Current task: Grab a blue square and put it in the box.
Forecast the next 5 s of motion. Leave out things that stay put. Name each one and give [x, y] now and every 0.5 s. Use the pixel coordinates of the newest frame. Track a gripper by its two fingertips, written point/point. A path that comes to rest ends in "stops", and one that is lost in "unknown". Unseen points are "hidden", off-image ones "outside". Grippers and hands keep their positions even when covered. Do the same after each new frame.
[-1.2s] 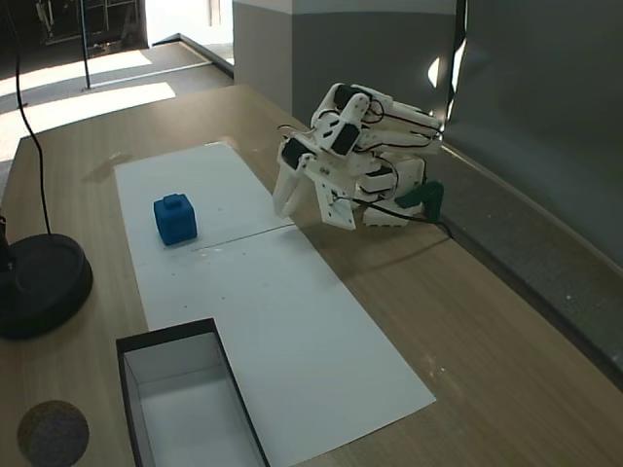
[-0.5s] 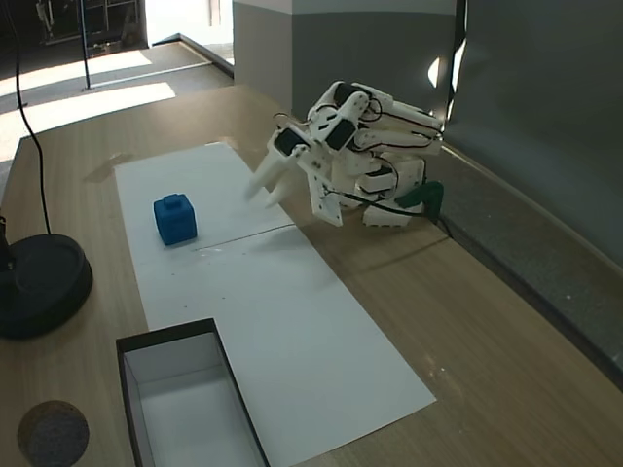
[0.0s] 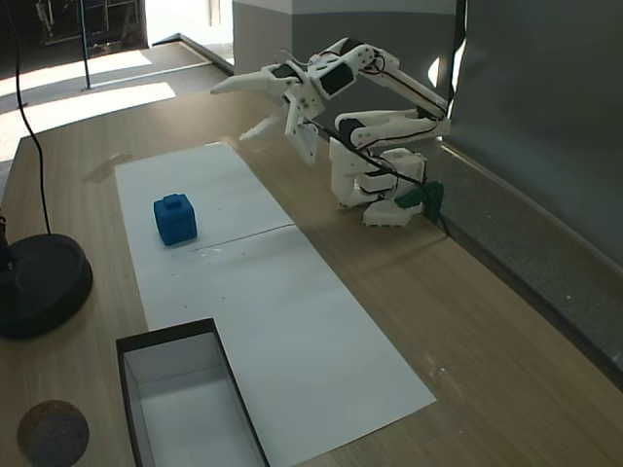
blue cube: [175, 219] [175, 219] [176, 219] [168, 213] [156, 212] [183, 274] [184, 374] [189, 415] stops
gripper: [238, 138]/[206, 99] [214, 170]/[160, 169] [203, 201]/[154, 212] [196, 217]/[176, 223] [173, 173]/[150, 166] [204, 283]/[186, 282] [216, 338]/[194, 348] [224, 273]/[221, 274] [240, 66]/[239, 66] [282, 86]/[282, 85] [245, 124]/[245, 124]

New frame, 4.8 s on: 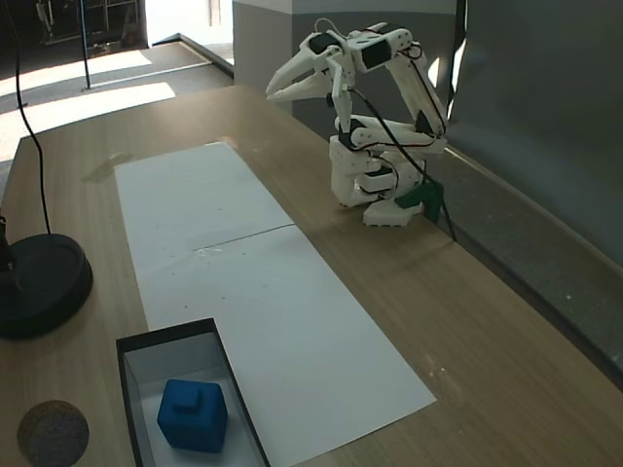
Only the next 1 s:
gripper: [264, 96]/[264, 96] [246, 192]/[246, 192] [284, 221]/[284, 221]

